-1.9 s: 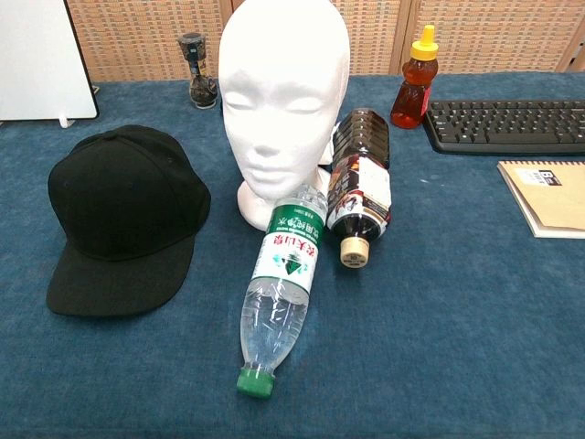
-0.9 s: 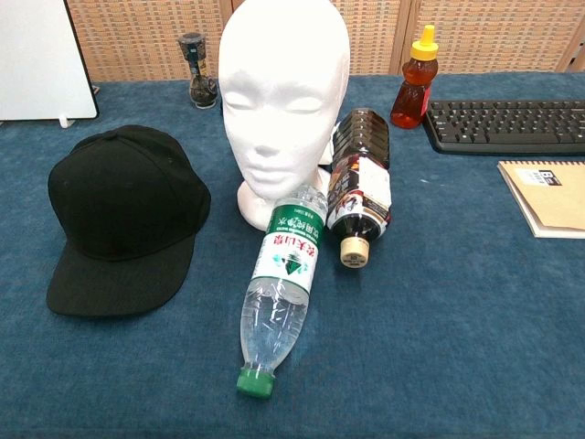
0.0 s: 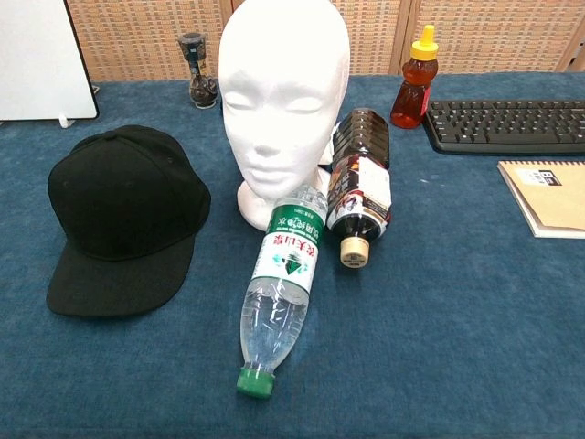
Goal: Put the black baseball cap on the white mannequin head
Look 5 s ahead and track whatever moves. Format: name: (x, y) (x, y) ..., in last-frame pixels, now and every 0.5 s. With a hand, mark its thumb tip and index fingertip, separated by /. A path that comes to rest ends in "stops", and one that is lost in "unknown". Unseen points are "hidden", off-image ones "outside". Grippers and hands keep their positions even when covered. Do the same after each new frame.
black baseball cap: (127, 219) (127, 219) (127, 219) (127, 219) (132, 206) (144, 161) (163, 135) (170, 133) (161, 119) (126, 90) (110, 16)
five-fingered robot hand: outside (45, 319)/(25, 289) (86, 324)/(68, 297) (109, 326)/(93, 299) (115, 302)/(101, 279) (122, 237)/(107, 218) (127, 179)/(114, 160) (146, 176)/(138, 160) (137, 159)/(128, 148) (99, 103)/(75, 92) (73, 14)/(57, 0)

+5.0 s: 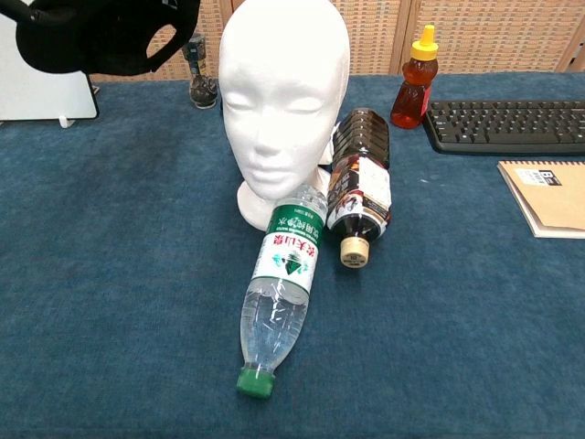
black baseball cap: (110, 16) hidden hidden (269, 0) (288, 0) (279, 16) (265, 26) (270, 60) (265, 82) stops
five-fingered robot hand: (73, 14)/(57, 0) outside outside outside (218, 20)/(203, 0) (186, 53)/(162, 26) (165, 64)/(174, 33) (151, 81)/(187, 34) (108, 108)/(174, 27) outside outside

